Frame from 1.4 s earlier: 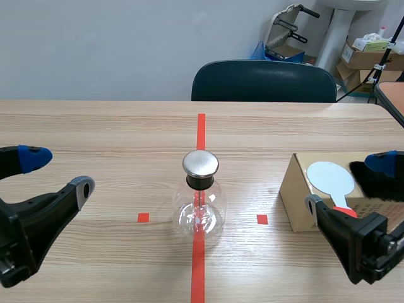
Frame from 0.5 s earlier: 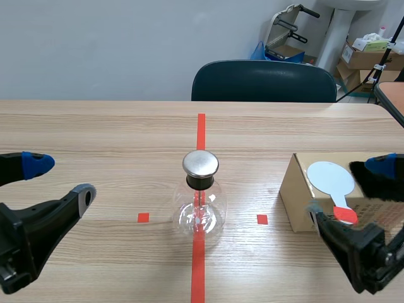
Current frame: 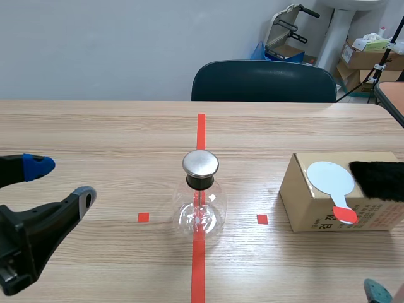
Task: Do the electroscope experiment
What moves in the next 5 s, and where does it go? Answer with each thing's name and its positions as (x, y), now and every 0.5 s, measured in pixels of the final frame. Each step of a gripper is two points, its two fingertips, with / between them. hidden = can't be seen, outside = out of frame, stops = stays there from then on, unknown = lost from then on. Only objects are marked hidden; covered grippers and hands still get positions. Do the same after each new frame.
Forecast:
robot's left gripper: (57, 168)/(91, 190) (84, 188)/(111, 221) (101, 182)/(123, 228) (112, 195)/(132, 250) (113, 196)/(132, 251) stops
robot's right gripper: (373, 287)/outside (375, 278)/outside (346, 243)/(387, 197) (337, 231)/(370, 183) (324, 231)/(354, 183) (325, 231)/(352, 182) (336, 218)/(348, 196) (339, 208)/(341, 206) stops

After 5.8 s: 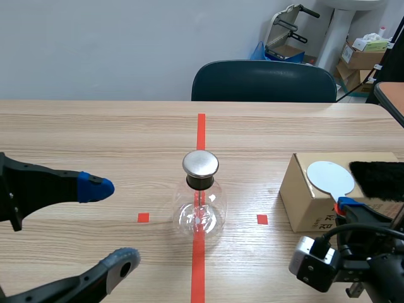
white round paddle with red-tipped handle: (333, 185) (333, 185) (333, 185) (333, 185) (328, 174) (312, 159) (290, 156) (273, 154) (275, 155) stops
robot's left gripper: (113, 193)/(133, 245) (113, 193)/(133, 245) (113, 192)/(133, 245) (113, 192)/(133, 245) (113, 192)/(133, 245) (119, 216)/(119, 216) (121, 216)/(121, 216) (123, 210)/(123, 210) (126, 218)/(126, 218) (134, 221)/(134, 221) (145, 219)/(145, 219)
robot's right gripper: (340, 207)/(340, 207) (340, 207)/(340, 207) (340, 207)/(340, 207) (340, 207)/(340, 207) (343, 191)/(343, 190) (315, 183)/(315, 182) (292, 175)/(292, 175) (283, 178)/(284, 177) stops

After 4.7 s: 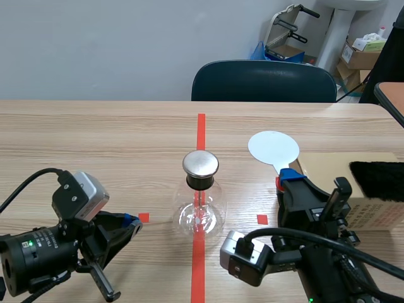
white round paddle with red-tipped handle: (276, 155) (276, 155) (276, 155) (276, 155) (276, 155) (276, 155) (276, 155) (276, 155) (268, 157) (248, 161) (228, 165)
robot's left gripper: (139, 223)/(139, 223) (151, 218)/(151, 218) (159, 224)/(159, 224) stops
robot's right gripper: (284, 180)/(284, 179) (284, 180)/(284, 179) (283, 180)/(284, 179) (283, 180)/(284, 179) (283, 180)/(284, 179) (283, 180)/(284, 179) (283, 180)/(284, 179) (283, 180)/(284, 179) (283, 180)/(284, 179) (279, 180)/(279, 180) (246, 188)/(246, 187)

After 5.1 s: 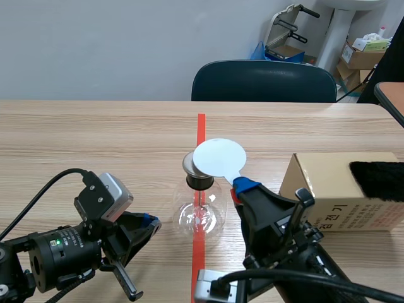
white round paddle with red-tipped handle: (224, 165) (228, 164) (233, 162) (237, 160) (239, 160) (241, 159) (240, 160) (226, 165) (212, 171) (256, 158) (299, 150)
robot's right gripper: (239, 190)/(239, 189) (226, 196)/(226, 196) (226, 196)/(226, 196) (262, 181)/(262, 180) (319, 174)/(319, 174) (302, 175)/(303, 174) (245, 187)/(245, 187) (226, 196)/(226, 196) (226, 196)/(226, 196) (262, 181)/(262, 180) (315, 174)/(315, 173)

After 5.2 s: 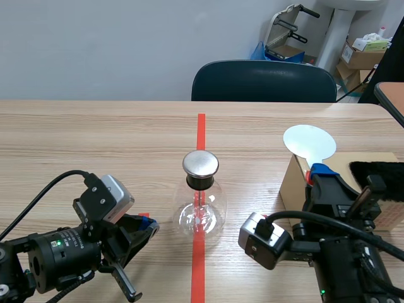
white round paddle with red-tipped handle: (311, 150) (311, 150) (310, 150) (310, 150) (330, 158) (363, 171) (396, 185) (403, 197) stops
robot's left gripper: (156, 226)/(156, 226) (156, 226)/(156, 226) (156, 226)/(156, 226) (156, 226)/(156, 226) (156, 226)/(156, 226) (156, 226)/(156, 226) (159, 223)/(164, 228) (156, 217)/(174, 239) (148, 207)/(167, 238) (139, 218)/(157, 260) (139, 222)/(157, 266)
robot's right gripper: (315, 174)/(315, 174) (315, 174)/(315, 174) (313, 174)/(314, 174) (313, 174)/(314, 174) (308, 175)/(309, 174) (362, 181)/(363, 180) outside outside outside outside outside

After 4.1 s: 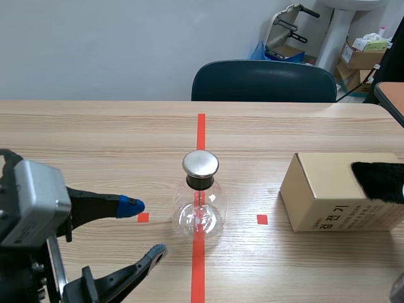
white round paddle with red-tipped handle: (403, 199) (403, 199) (403, 199) (403, 199) (393, 200) (381, 201) (403, 197) (396, 200) hidden (403, 206) (399, 206)
robot's left gripper: (144, 210)/(162, 243) (139, 218)/(157, 261) (139, 222)/(157, 266) stops
robot's right gripper: outside outside outside outside outside (402, 231)/(402, 230) (397, 230)/(398, 229) outside outside outside (392, 240)/(393, 239)

